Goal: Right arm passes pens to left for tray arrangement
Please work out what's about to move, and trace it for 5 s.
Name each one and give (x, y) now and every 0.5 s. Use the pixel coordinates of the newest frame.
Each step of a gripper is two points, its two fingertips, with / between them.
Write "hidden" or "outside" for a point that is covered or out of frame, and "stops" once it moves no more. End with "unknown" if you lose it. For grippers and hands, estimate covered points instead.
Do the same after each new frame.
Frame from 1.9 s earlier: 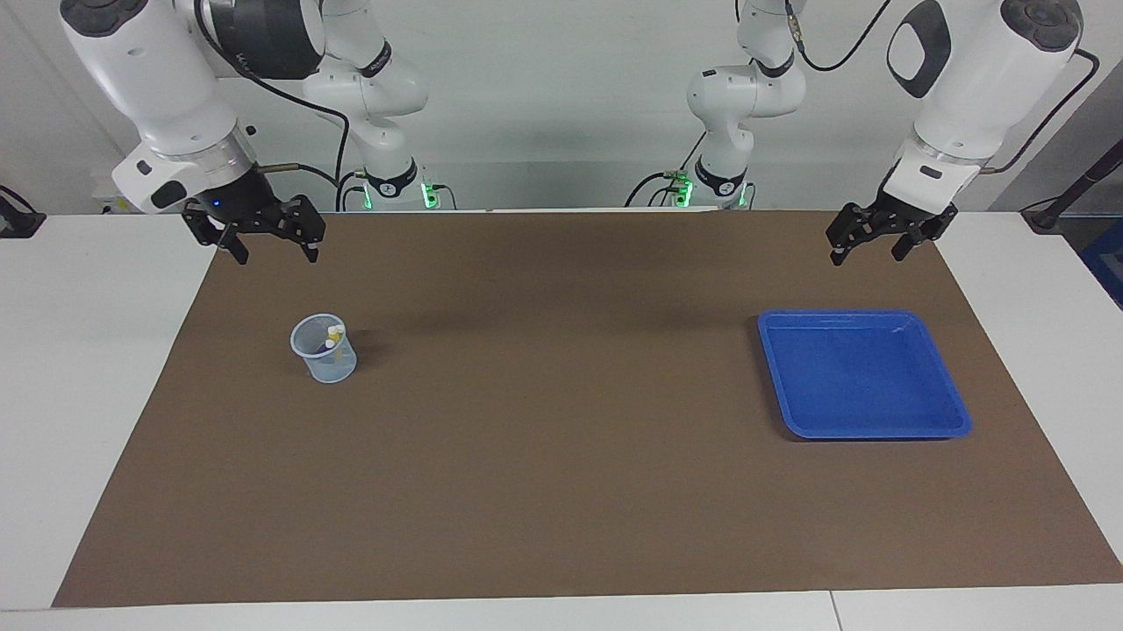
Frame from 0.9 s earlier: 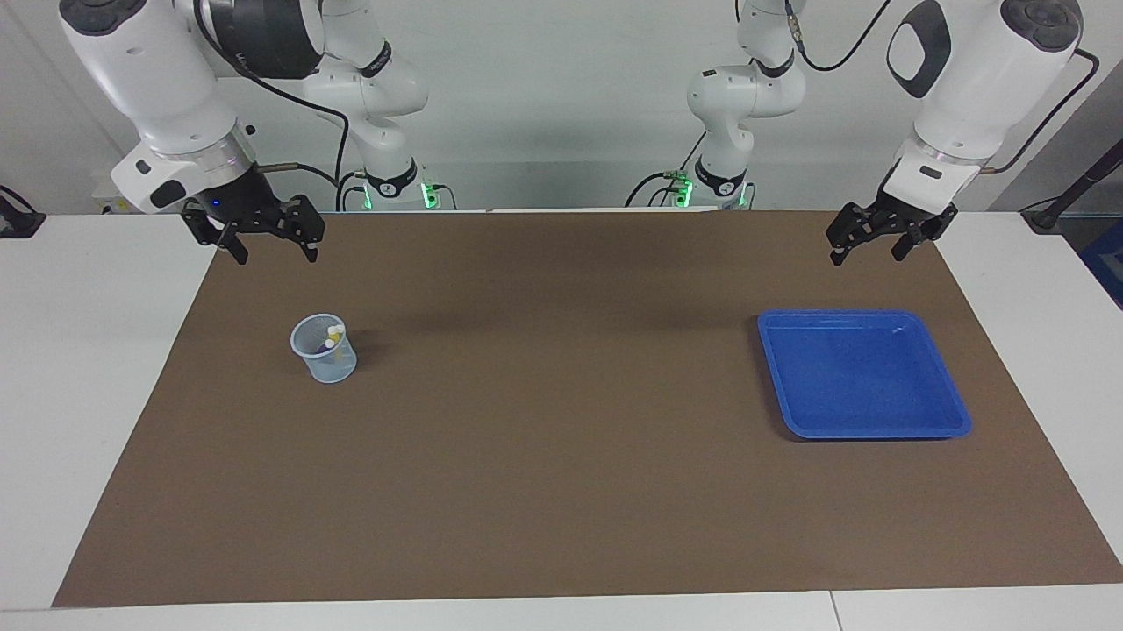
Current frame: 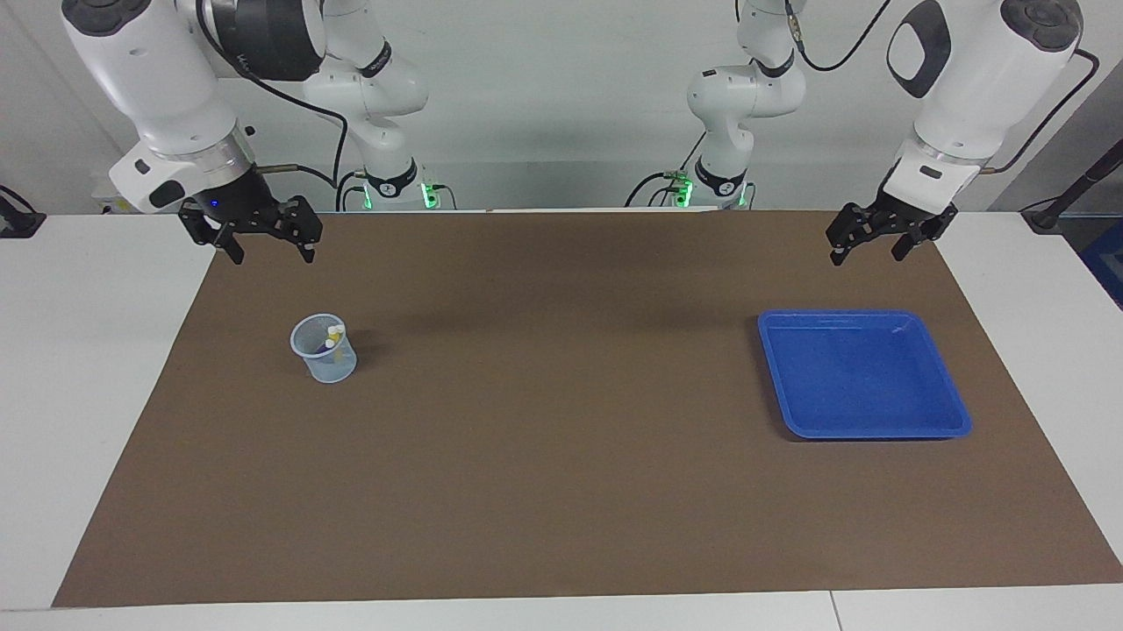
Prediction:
robot's right gripper: (242, 259)/(308, 258) (242, 260)/(308, 260) (254, 280)/(317, 279) (267, 299)/(327, 296) (281, 315)/(338, 312) (304, 327)/(354, 323) (319, 333)/(368, 328) (313, 327)/(361, 322) (312, 337)/(350, 333) (315, 337)/(342, 334) (324, 337)/(334, 336)

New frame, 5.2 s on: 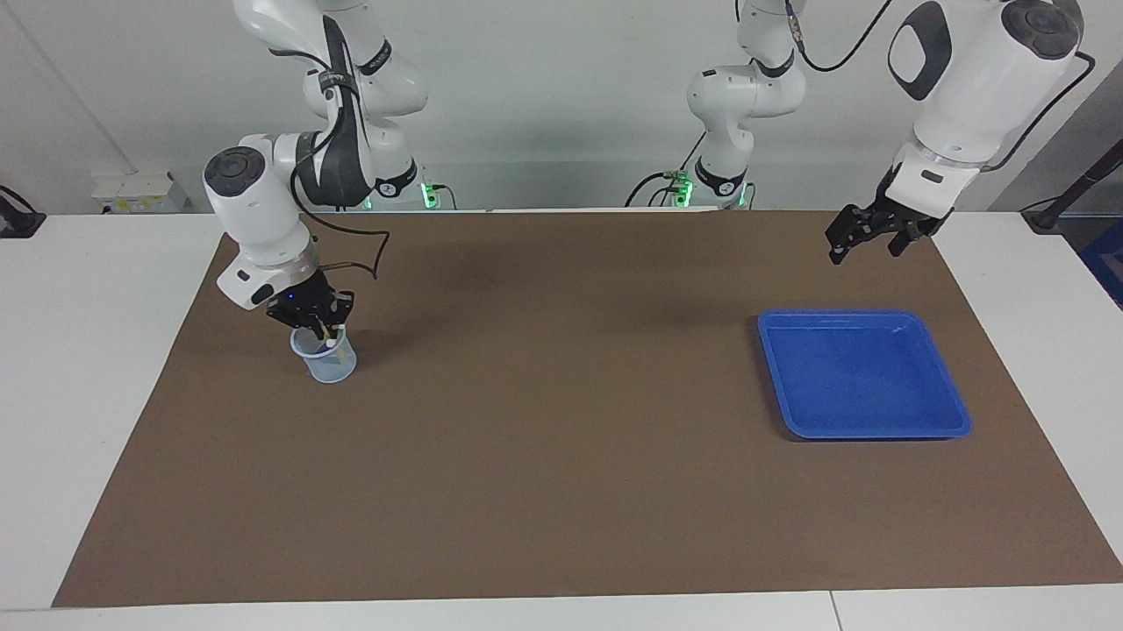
yellow pen: (335, 349) (332, 336) (327, 321) (317, 302) (340, 285) (392, 269) (438, 259) (489, 250) (548, 237) (576, 230) (579, 230)
robot's left gripper: (838, 259)/(893, 251) (833, 261)/(880, 244) (795, 261)/(837, 237) (752, 255)/(780, 226) (696, 234)/(718, 199) (650, 199)/(665, 166) (673, 243)/(671, 207) (672, 258)/(658, 222) (669, 259)/(654, 223) (598, 236)/(592, 205) (571, 235)/(573, 205)
robot's right gripper: (324, 337)/(334, 336) (318, 323)/(329, 322) (306, 305)/(317, 304) (295, 286)/(306, 285) (319, 272)/(330, 270) (372, 258)/(381, 254) (405, 250)/(413, 245) (467, 240)/(474, 234) (520, 230)/(526, 223) (551, 225)/(556, 218) (552, 224)/(558, 217)

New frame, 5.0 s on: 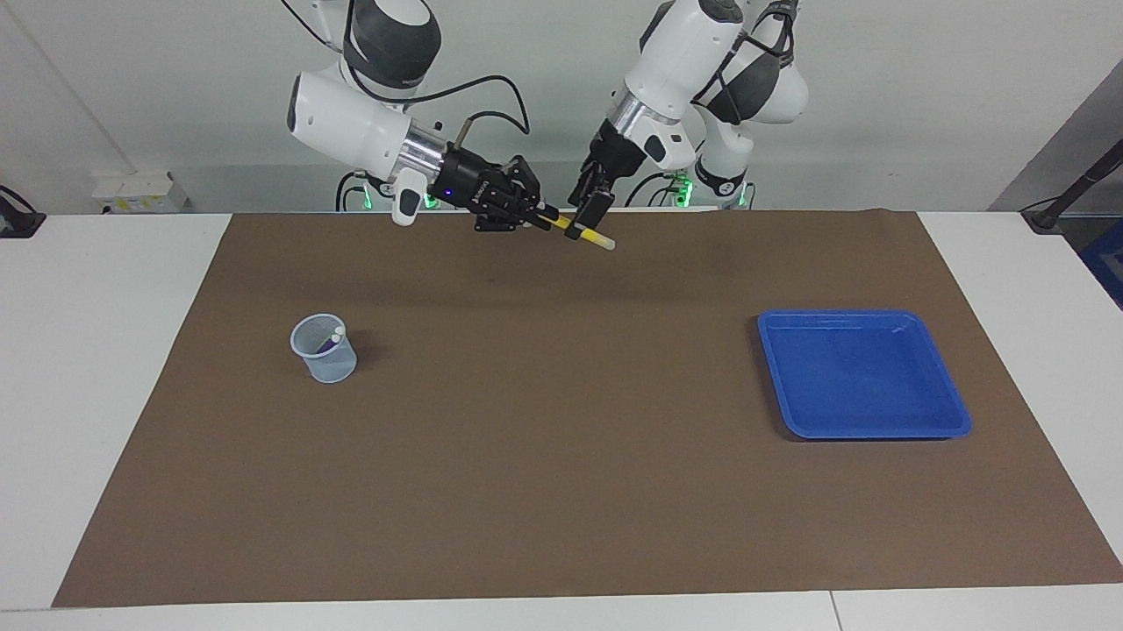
yellow pen: (579, 230) (580, 230) (581, 229) (579, 227) (615, 238) (697, 265) (792, 279) (851, 291) (900, 307) (911, 331) (903, 359)
robot's left gripper: (570, 236)/(572, 205) (571, 243)/(566, 210) (570, 238)/(569, 230) (570, 237)/(569, 230) (582, 245)/(582, 238) (683, 278)/(685, 272) (785, 285)/(790, 281) (847, 293)/(855, 290) (889, 308)/(898, 306) (903, 329)/(912, 329) (890, 365)/(898, 365)
robot's right gripper: (552, 224)/(558, 217) (552, 224)/(558, 217) (553, 223)/(559, 216) (551, 225)/(560, 213) (521, 238)/(553, 200) (452, 264)/(494, 232) (384, 285)/(434, 261) (337, 296)/(392, 278) (322, 318)/(377, 303) (316, 335)/(365, 323) (304, 336)/(353, 326)

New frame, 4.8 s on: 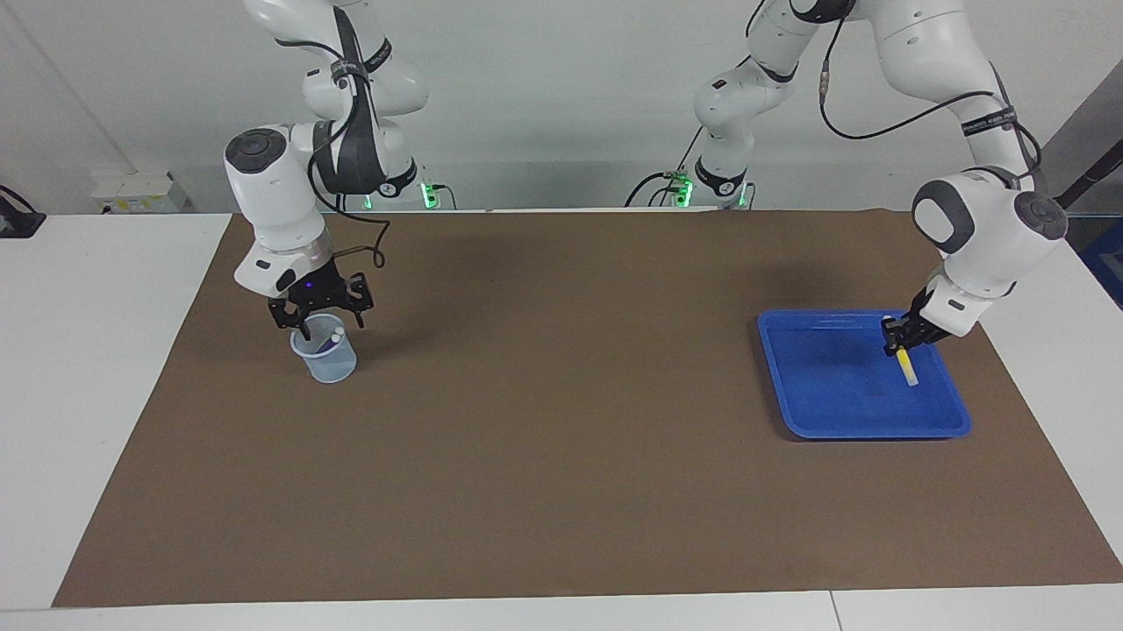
yellow pen: (902, 352) (904, 367) (900, 371) (900, 372) (899, 372) (905, 375) (915, 373) stops
green pen: (332, 352) (332, 352) (332, 352) (332, 352) (332, 352) (333, 347) (328, 331) (320, 312) (308, 287) (328, 269) (376, 258)
robot's left gripper: (892, 351)/(900, 350) (893, 368)/(901, 368) (891, 372)/(899, 371) (891, 372)/(899, 372) (888, 373)/(898, 372) (878, 369)/(920, 366) (844, 342)/(886, 327) (790, 332)/(807, 300) (732, 310)/(736, 270) (743, 305)/(735, 262) (793, 321)/(774, 278)
robot's right gripper: (310, 337)/(360, 326) (305, 336)/(353, 325) (313, 337)/(351, 329) (326, 337)/(338, 334) (326, 336)/(337, 334) (324, 331)/(335, 328) (316, 317)/(327, 315) (306, 301)/(317, 298) (290, 275)/(302, 273) (311, 261)/(323, 258) (356, 252)/(366, 249)

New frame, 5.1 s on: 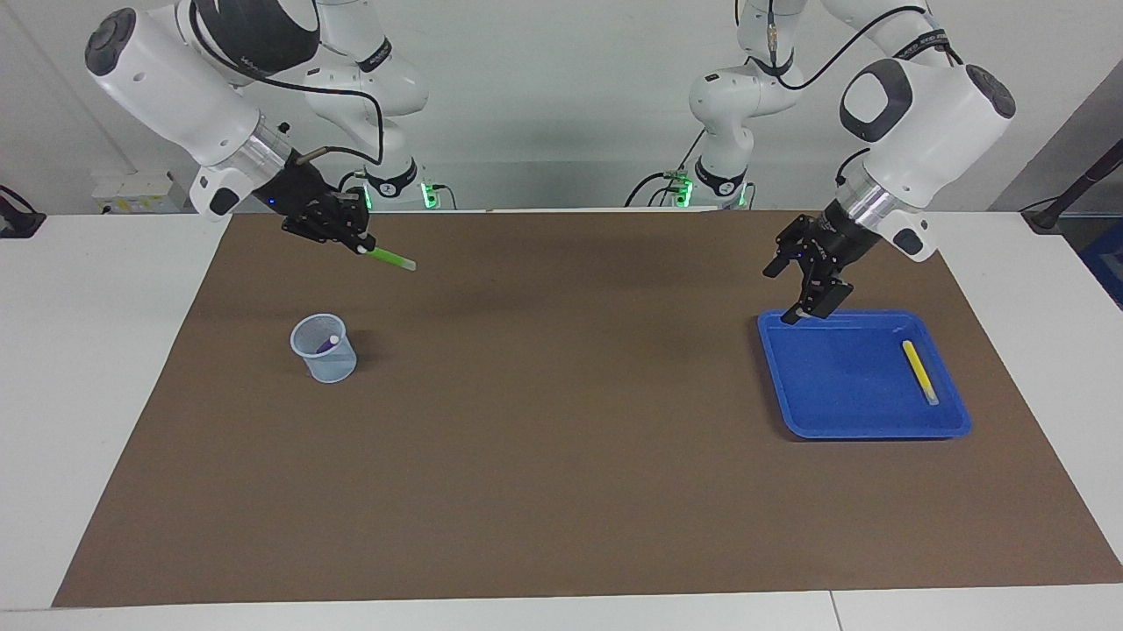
green pen: (386, 256) (433, 243) (488, 238) (534, 239) (555, 238) (561, 237) stops
robot's left gripper: (789, 320)/(771, 278) (780, 318)/(759, 275) (754, 315)/(728, 270) (700, 297)/(674, 252) (641, 268)/(611, 225) (588, 245)/(559, 206) (580, 246)/(555, 213) (578, 246)/(558, 219) stops
robot's right gripper: (364, 249)/(373, 246) (411, 238)/(420, 236) (464, 233)/(472, 232) (511, 235)/(517, 236) (524, 232)/(530, 234) (529, 232)/(535, 233) stops

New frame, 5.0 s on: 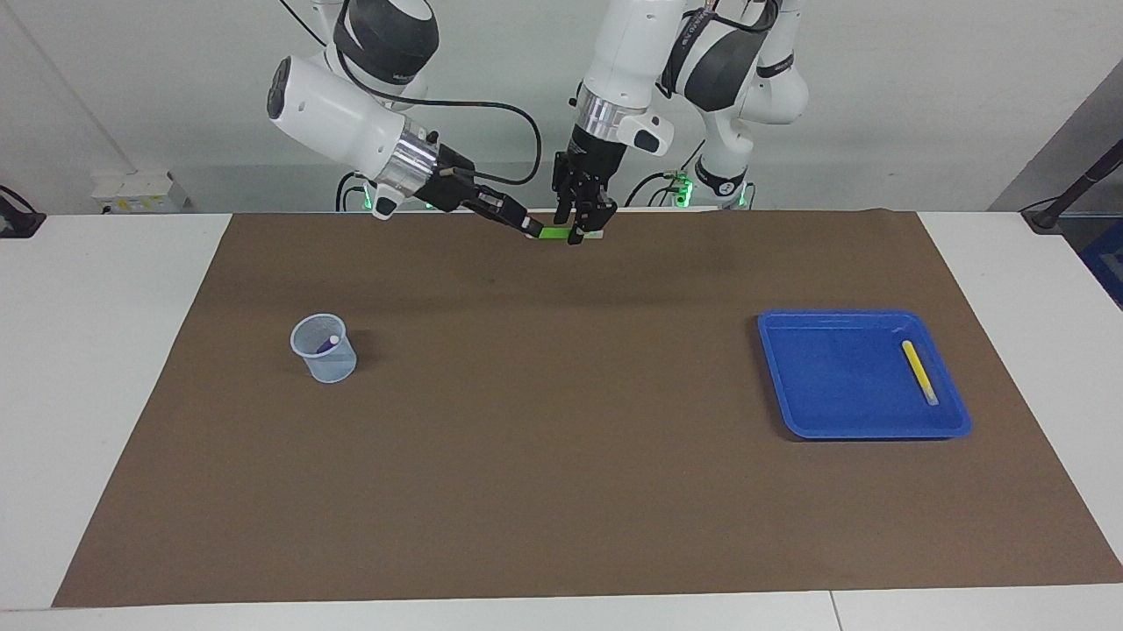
green pen: (565, 233) (565, 230) (565, 231) (571, 235) (613, 257) (722, 289) (820, 291) (862, 319) (864, 345) (866, 370) (867, 380)
robot's left gripper: (574, 243)/(559, 224) (572, 240)/(566, 231) (573, 240)/(568, 233) (568, 238)/(563, 231) (625, 274)/(622, 267) (729, 301)/(728, 293) (823, 303)/(826, 296) (863, 330)/(871, 326) (885, 374)/(894, 373) (870, 388)/(879, 388) (856, 389)/(876, 388)
robot's right gripper: (535, 230)/(540, 231) (534, 231)/(540, 232) (534, 230)/(540, 232) (522, 230)/(537, 234) (453, 246)/(492, 239) (377, 279)/(428, 264) (334, 295)/(391, 283) (329, 322)/(380, 313) (312, 341)/(363, 331) (313, 344)/(362, 333) (309, 345)/(353, 335)

